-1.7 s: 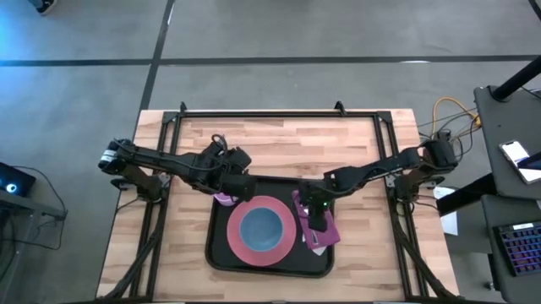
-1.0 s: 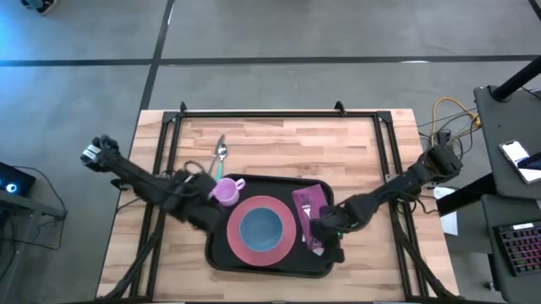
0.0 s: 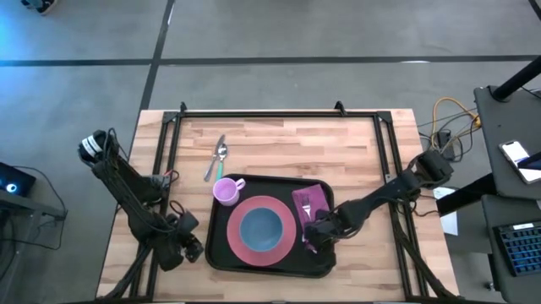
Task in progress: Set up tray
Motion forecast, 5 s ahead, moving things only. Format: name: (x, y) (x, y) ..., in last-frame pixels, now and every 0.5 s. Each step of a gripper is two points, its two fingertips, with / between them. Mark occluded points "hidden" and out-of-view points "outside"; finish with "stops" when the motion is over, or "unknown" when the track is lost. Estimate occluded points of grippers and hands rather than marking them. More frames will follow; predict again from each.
purple napkin: (315, 217) (315, 217) (314, 218) (310, 223) (305, 228) stops
silver fork: (310, 220) (313, 223) (316, 226) (310, 232) (303, 235) stops
robot's left gripper: (194, 238)/(200, 245) (200, 244)/(206, 250) (204, 240)/(209, 246) (204, 236)/(210, 242) (207, 239)/(212, 245) stops
robot's right gripper: (316, 250)/(316, 243) (307, 254)/(307, 248) (322, 245)/(322, 238) (321, 245)/(323, 239) (303, 255)/(304, 249) (310, 239)/(312, 233) (310, 234)/(306, 227) (310, 238)/(307, 232) (309, 238)/(306, 233) (308, 237)/(306, 235) (308, 233)/(307, 233)

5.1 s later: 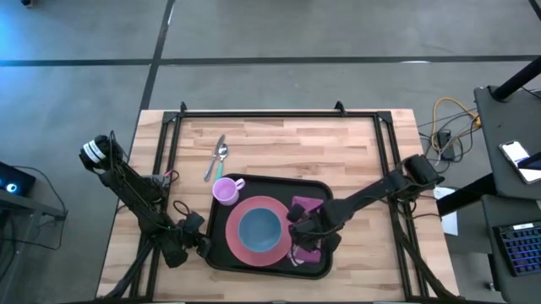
black tray: (268, 226) (268, 226) (268, 226) (268, 226) (268, 226) (269, 227) (272, 227) (277, 227) (283, 228) (288, 228) (288, 228)
pink plate: (260, 231) (260, 231) (260, 231) (260, 231) (259, 231) (259, 232) (262, 232) (266, 233) (272, 234) (276, 235) (276, 235)
blue bowl: (260, 230) (260, 230) (260, 230) (260, 230) (259, 230) (259, 230) (262, 231) (267, 231) (272, 232) (277, 233) (277, 233)
lilac mug: (226, 191) (226, 191) (226, 191) (226, 191) (226, 191) (226, 192) (228, 192) (232, 194) (237, 196) (241, 198) (241, 198)
purple napkin: (305, 230) (305, 230) (305, 230) (304, 230) (303, 231) (304, 231) (306, 231) (310, 230) (316, 230) (321, 230) (321, 230)
silver fork: (303, 231) (302, 225) (300, 225) (301, 226) (298, 227) (299, 227) (301, 227) (305, 227) (311, 227) (315, 227) (315, 227)
robot's left gripper: (208, 239)/(214, 244) (209, 239)/(215, 243) (209, 239)/(215, 243) (208, 239)/(215, 243) (208, 239)/(215, 243) (208, 239)/(215, 243) (206, 229)/(213, 234) (215, 228)/(221, 234) (228, 233)/(233, 239) (205, 207)/(213, 210) (201, 168)/(209, 170)
robot's right gripper: (307, 232)/(306, 232) (308, 220)/(308, 220) (302, 221)/(302, 221) (301, 224)/(300, 224) (299, 223)/(296, 223) (295, 215)/(290, 212) (301, 209)/(301, 202) (307, 202)/(308, 196) (306, 199)/(308, 194) (309, 194)/(311, 189) (309, 179)/(312, 174)

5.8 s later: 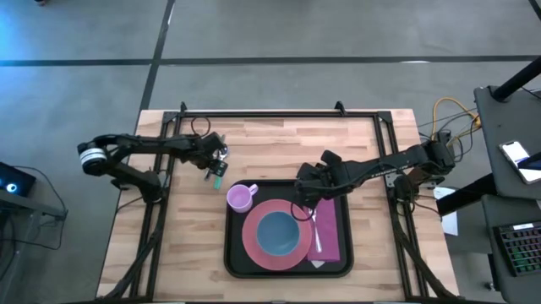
silver knife: (215, 158) (215, 158) (218, 156) hidden hidden hidden (249, 161) (249, 161) (249, 161) (249, 161) (249, 154)
teal-handled spoon: (221, 165) (221, 166) (223, 167) (228, 167) (230, 167) stops
robot's left gripper: (208, 164)/(216, 168) (210, 165)/(212, 166) (214, 159)/(215, 159) (221, 139)/(222, 139) (225, 157)/(225, 157) (221, 168)/(221, 168) (220, 172)/(220, 172) stops
robot's right gripper: (309, 178)/(312, 173) (309, 177)/(312, 172) (309, 175)/(311, 171) (291, 174)/(293, 171) (290, 159)/(292, 156) (255, 166)/(259, 157) (246, 163)/(249, 154) (242, 163)/(246, 155) (242, 162)/(246, 155) (244, 162)/(244, 161) (243, 157)/(243, 157)

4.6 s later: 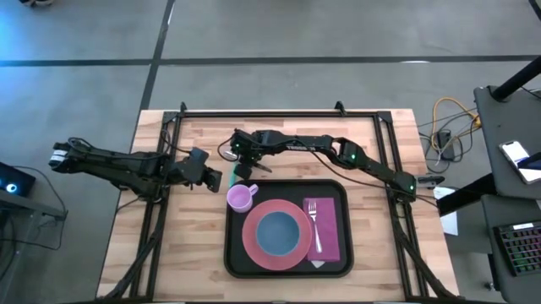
silver knife: (249, 161) (249, 152) (281, 157) hidden hidden (346, 216) (334, 230) (327, 230) (325, 229) stops
robot's left gripper: (222, 174)/(222, 174) (222, 174)/(222, 174) (219, 178)/(219, 178) (218, 185)/(218, 185) (217, 187)/(217, 187) (218, 186)/(218, 186) (228, 194)/(228, 194) (244, 211)/(244, 211) (258, 217)/(258, 217) (256, 208)/(256, 208) (252, 200)/(252, 200)
robot's right gripper: (244, 162)/(244, 161) (244, 153)/(244, 152) (272, 160)/(272, 160) (297, 184)/(297, 183) (344, 206)/(343, 205) (344, 224)/(343, 224) (333, 238)/(332, 238) (328, 238)/(327, 238) (325, 231)/(323, 231) (323, 230)/(319, 230) (328, 236)/(320, 233)

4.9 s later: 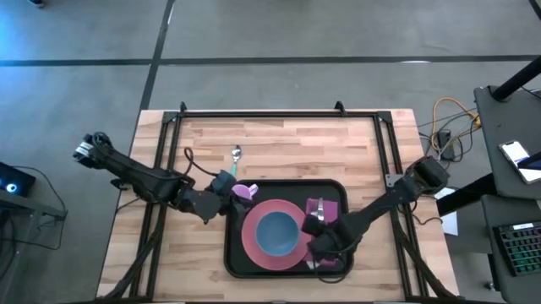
teal-handled spoon: (234, 167) (234, 167) (234, 167) (234, 167) (234, 167) (234, 167) (235, 164) (238, 151) (247, 114) (255, 103) (259, 100)
robot's left gripper: (254, 202)/(254, 202) (231, 182)/(231, 182) (221, 161)/(225, 162) (227, 167)/(234, 166) (235, 159)/(242, 159) (233, 162)/(240, 165) (232, 163)/(237, 165) (239, 151)/(240, 151) (249, 109)/(249, 109) (256, 95)/(256, 95) (261, 94)/(261, 95)
robot's right gripper: (326, 235)/(319, 232) (309, 220)/(308, 210) (293, 188)/(298, 181) (294, 154)/(300, 149) (295, 141)/(302, 136) (295, 142)/(301, 138) (294, 141)/(301, 137) (293, 140)/(300, 136) (287, 141)/(293, 138) (264, 130)/(267, 124) (264, 124)/(267, 119)

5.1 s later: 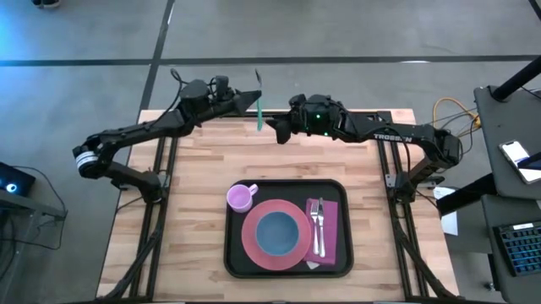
teal-handled spoon: (260, 100) (269, 99) (273, 99) (274, 100) (276, 102) (276, 102) (285, 99) (310, 155) (328, 199) (324, 228) (321, 231)
robot's left gripper: (261, 93)/(261, 93) (270, 93)/(270, 93) (275, 92)/(275, 92) (275, 93)/(276, 93) (277, 96)/(277, 96) (277, 97)/(278, 97) (269, 100)/(272, 102) (252, 109)/(255, 111) stops
robot's right gripper: (266, 122)/(271, 117) (267, 122)/(275, 117) (270, 118)/(278, 115) (269, 118)/(275, 116) (269, 117)/(274, 116) (271, 116)/(273, 116) (279, 114)/(280, 113) (316, 168)/(317, 168) (327, 212)/(328, 212) (323, 243)/(324, 243) (321, 244)/(322, 245)

